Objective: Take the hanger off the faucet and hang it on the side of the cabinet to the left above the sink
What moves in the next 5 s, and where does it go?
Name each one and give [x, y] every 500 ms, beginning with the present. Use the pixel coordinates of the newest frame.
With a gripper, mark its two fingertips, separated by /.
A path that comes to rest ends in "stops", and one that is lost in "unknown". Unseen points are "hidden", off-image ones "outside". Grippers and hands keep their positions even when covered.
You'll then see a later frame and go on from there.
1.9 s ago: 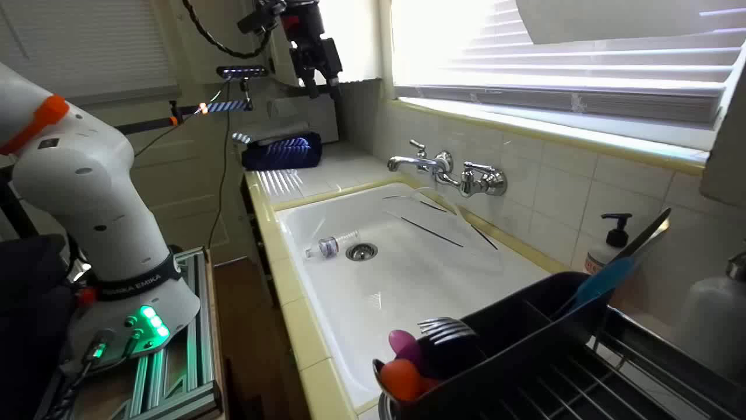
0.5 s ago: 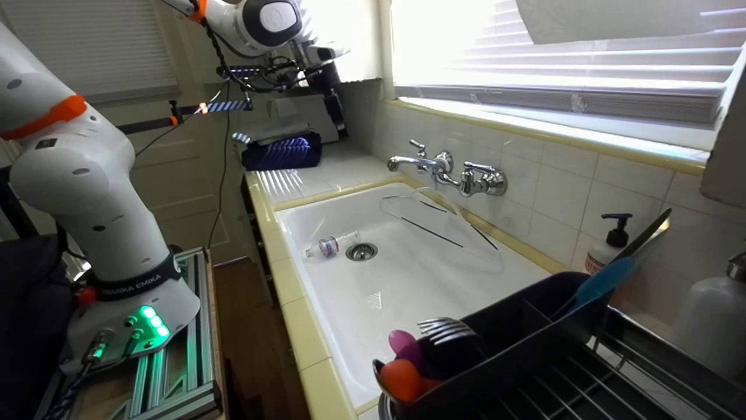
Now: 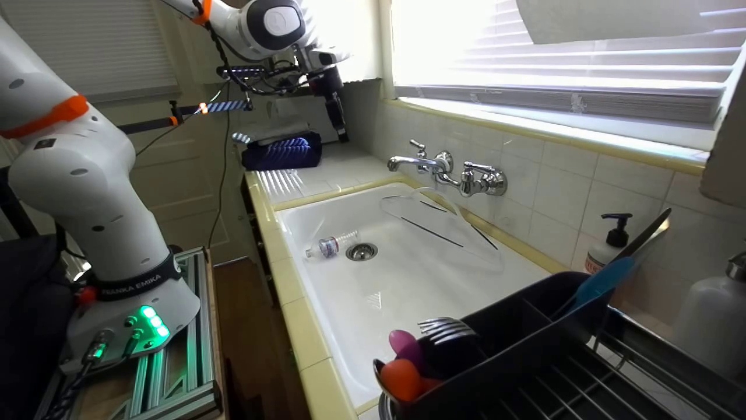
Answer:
gripper: [346, 142]/[344, 133] [353, 171]/[358, 158] [355, 174]/[360, 160] [359, 173]/[363, 160] [372, 176]/[374, 164] [369, 185]/[369, 174] [370, 188]/[371, 177] [372, 203]/[373, 192] [381, 206]/[381, 194] [391, 204]/[391, 192] [398, 207]/[400, 194]

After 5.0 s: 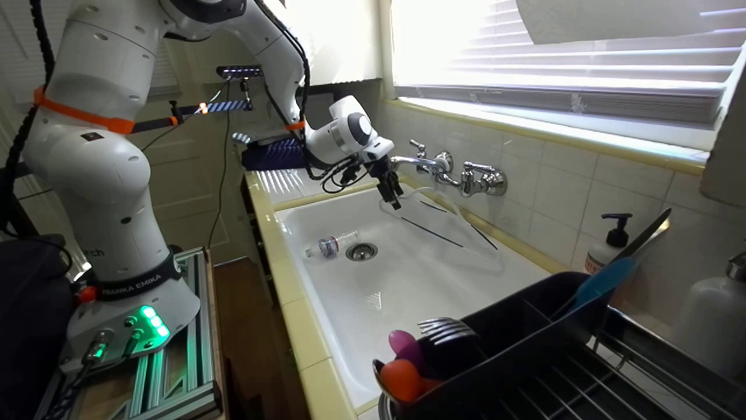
white plastic hanger: [443, 222] [443, 222] [441, 220] [433, 217] [426, 214] [417, 213] [406, 211] [398, 203] [388, 195] [381, 185] [374, 172]
gripper: [398, 207]/[400, 194] [405, 206]/[406, 198] [408, 202]/[408, 201] [413, 198]/[413, 198] [412, 195]/[412, 195] [397, 200]/[397, 200] [387, 194]/[387, 194] [379, 189]/[379, 189] [367, 187]/[367, 187] [361, 181]/[361, 181] [355, 171]/[355, 171]

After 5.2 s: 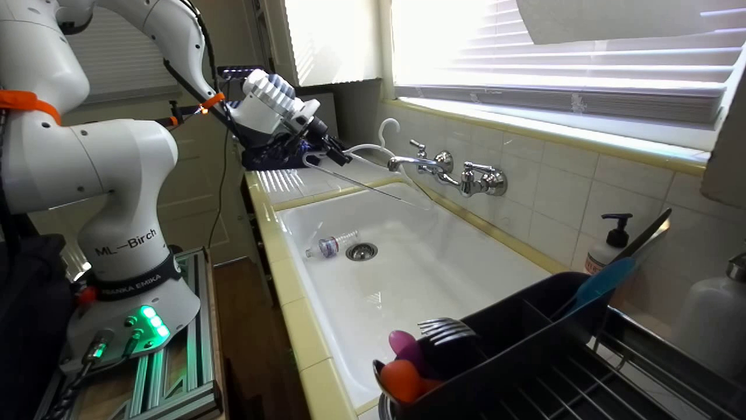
white plastic hanger: [372, 167] [361, 152] [353, 142] [351, 128] [351, 110] [349, 95] [346, 84] [344, 72] [339, 62] [337, 52] [333, 32]
gripper: [353, 165]/[353, 165] [345, 152]/[345, 152] [337, 142]/[337, 142] [336, 128]/[336, 128] [336, 110]/[336, 110] [334, 96]/[334, 96] [331, 84]/[331, 84] [328, 74]/[328, 74] [324, 66]/[324, 66] [320, 54]/[320, 54] [317, 35]/[317, 35]

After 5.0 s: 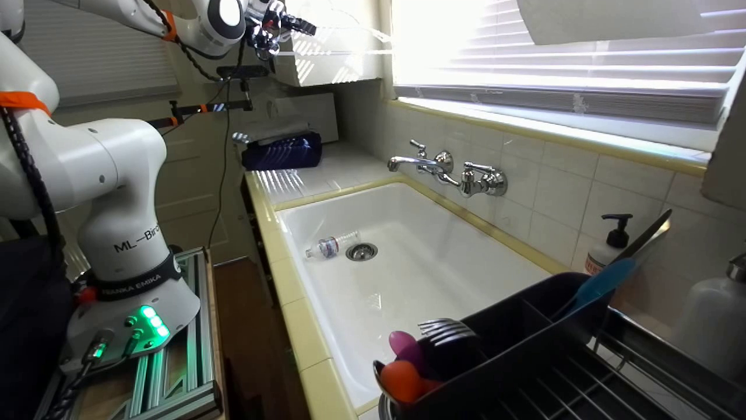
white plastic hanger: [333, 32] [335, 26] [334, 23] [333, 13] [332, 3] hidden hidden hidden hidden hidden hidden
gripper: [317, 35]/[317, 35] [316, 30]/[316, 30] [315, 28]/[315, 28] [312, 15]/[312, 15] [311, 2]/[311, 2] outside outside outside outside outside outside

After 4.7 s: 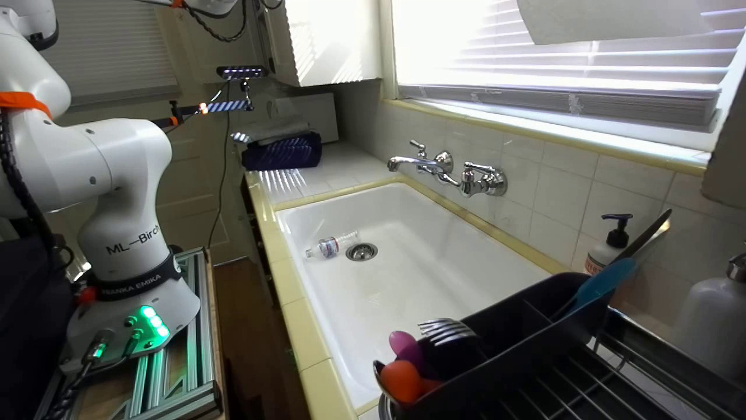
gripper: outside outside outside outside outside outside outside outside/[308, 1] [320, 8]/[303, 9] [317, 11]/[298, 12] [311, 13]/[292, 15]

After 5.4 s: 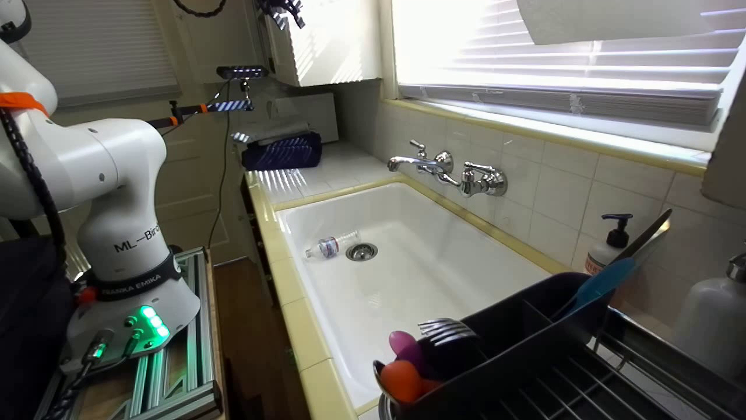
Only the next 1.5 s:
gripper: [304, 27]/[286, 28] [298, 30]/[280, 31] [303, 15]/[287, 21] [321, 7]/[308, 14]

